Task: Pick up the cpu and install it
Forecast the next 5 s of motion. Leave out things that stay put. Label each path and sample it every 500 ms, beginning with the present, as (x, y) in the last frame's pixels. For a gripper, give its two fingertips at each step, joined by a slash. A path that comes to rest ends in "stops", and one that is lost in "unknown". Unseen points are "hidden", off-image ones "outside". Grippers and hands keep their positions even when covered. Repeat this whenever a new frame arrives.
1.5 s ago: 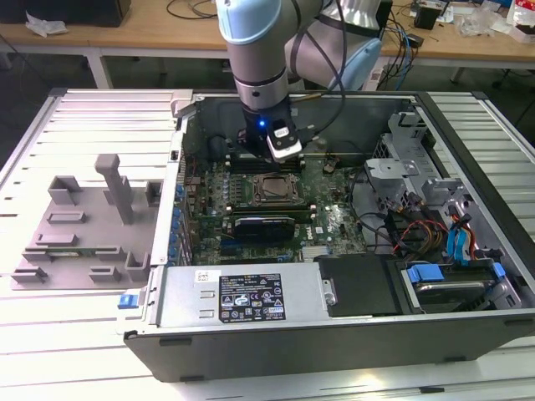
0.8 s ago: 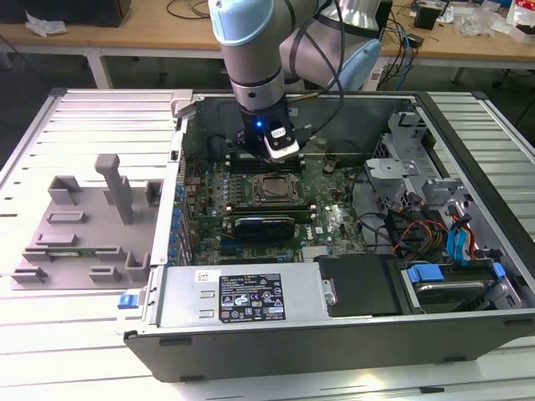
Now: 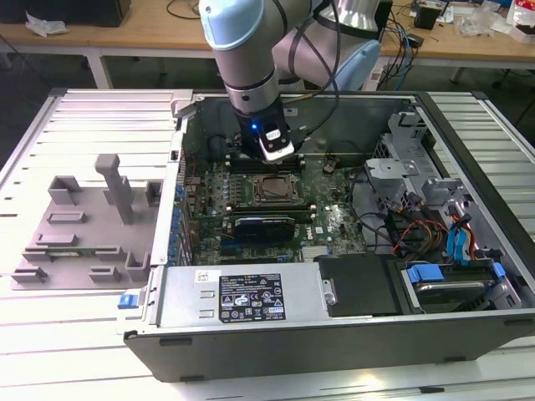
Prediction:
gripper: (276, 171)/(276, 171) (277, 172)/(277, 172) (278, 173)/(277, 173) (279, 173)/(279, 173) (281, 174)/(281, 174) (282, 167)/(282, 167) (283, 161)/(283, 161) (282, 163)/(282, 163) (271, 169)/(271, 169) stops

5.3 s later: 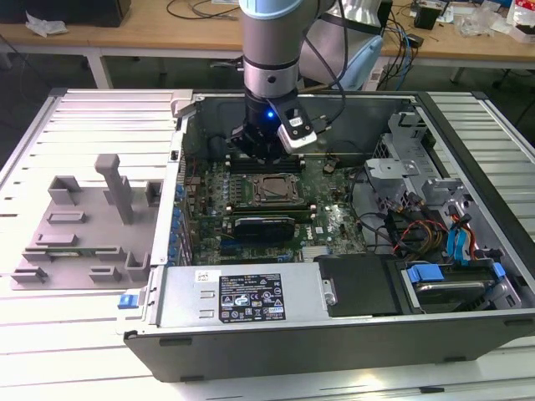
gripper: (269, 172)/(269, 172) (270, 173)/(269, 173) (277, 174)/(276, 174) (278, 182)/(277, 182) (278, 185)/(278, 185) (279, 179)/(278, 179) (279, 173)/(279, 173) (279, 173)/(279, 173) (279, 173)/(279, 173) (280, 171)/(279, 171) (280, 168)/(280, 168)

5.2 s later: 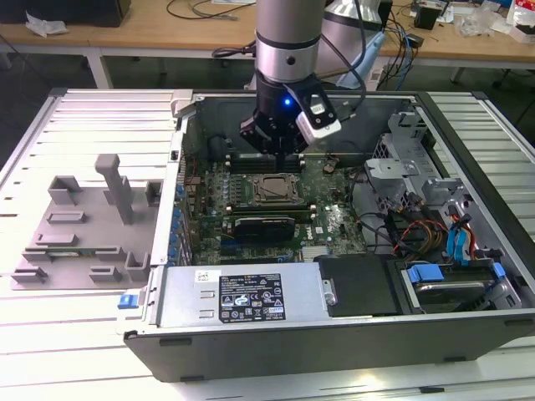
gripper: (280, 169)/(280, 169) (281, 174)/(280, 174) (281, 179)/(281, 179) (281, 181)/(281, 181) (281, 184)/(281, 184) (277, 191)/(276, 191) (274, 194)/(274, 194) (273, 195)/(272, 195) (271, 197)/(270, 197) (269, 199)/(268, 199) (266, 202)/(266, 202)

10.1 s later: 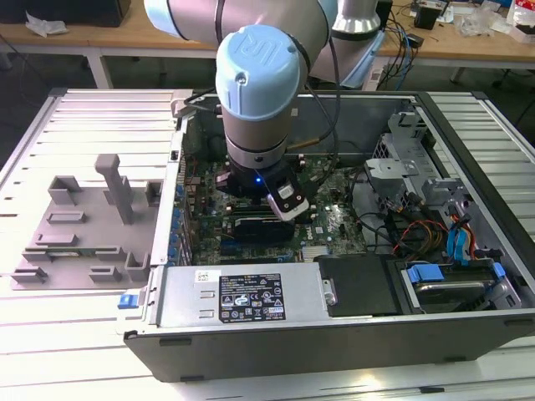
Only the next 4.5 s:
gripper: (258, 201)/(257, 202) (257, 201)/(257, 201) (254, 201)/(253, 201) (253, 200)/(253, 200) (254, 195)/(254, 195) (255, 197)/(255, 197) (260, 189)/(259, 189) (271, 188)/(271, 188) (276, 187)/(276, 187) (278, 180)/(277, 180)

